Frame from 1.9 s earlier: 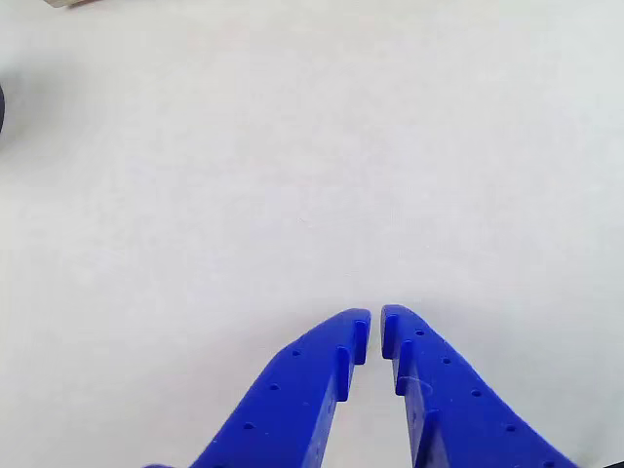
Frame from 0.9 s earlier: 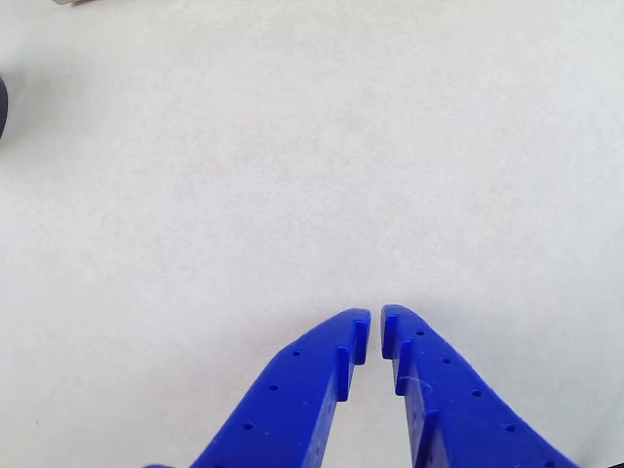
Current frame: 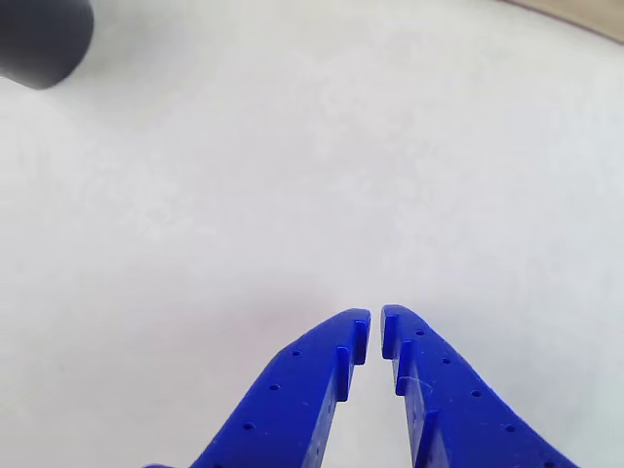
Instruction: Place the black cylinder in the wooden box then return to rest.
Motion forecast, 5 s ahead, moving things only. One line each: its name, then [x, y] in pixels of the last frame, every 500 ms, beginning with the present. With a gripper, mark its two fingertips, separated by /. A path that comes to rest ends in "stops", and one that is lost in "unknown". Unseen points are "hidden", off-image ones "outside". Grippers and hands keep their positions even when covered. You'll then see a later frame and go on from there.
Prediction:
black cylinder: [41, 37] [203, 56] [248, 85] [243, 192] [257, 257] [275, 288] [278, 307] [280, 318] [290, 328] [300, 337] [303, 339]
blue gripper: [363, 312]/[389, 308] [343, 309]/[389, 308] [192, 301]/[389, 308] [173, 303]/[389, 308] [162, 303]/[389, 308] [160, 303]/[389, 308] [160, 303]/[389, 308] [167, 303]/[390, 308] [186, 302]/[392, 308] [204, 301]/[394, 308] [208, 301]/[396, 308]

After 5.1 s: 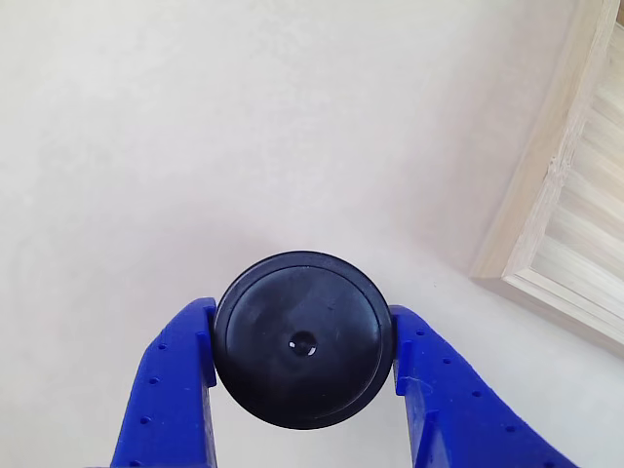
black cylinder: [303, 339] [303, 339] [303, 339] [303, 339] [303, 339] [303, 339] [303, 339] [302, 339] [296, 339] [312, 297] [327, 254]
blue gripper: [209, 301]/[396, 308] [209, 301]/[396, 308] [209, 301]/[396, 308] [209, 301]/[396, 308] [209, 301]/[396, 308] [209, 301]/[396, 308] [209, 301]/[396, 308] [208, 301]/[395, 308] [175, 302]/[391, 308] [185, 302]/[390, 308] [195, 302]/[390, 308]

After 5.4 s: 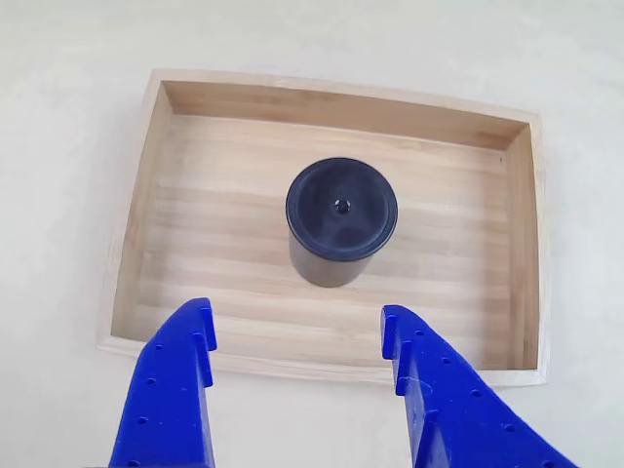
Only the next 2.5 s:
black cylinder: [339, 220] [303, 158] [289, 91] [293, 31] hidden hidden
blue gripper: [203, 301]/[389, 308] [302, 307]/[389, 308] [352, 311]/[389, 308] [363, 312]/[389, 308] stops

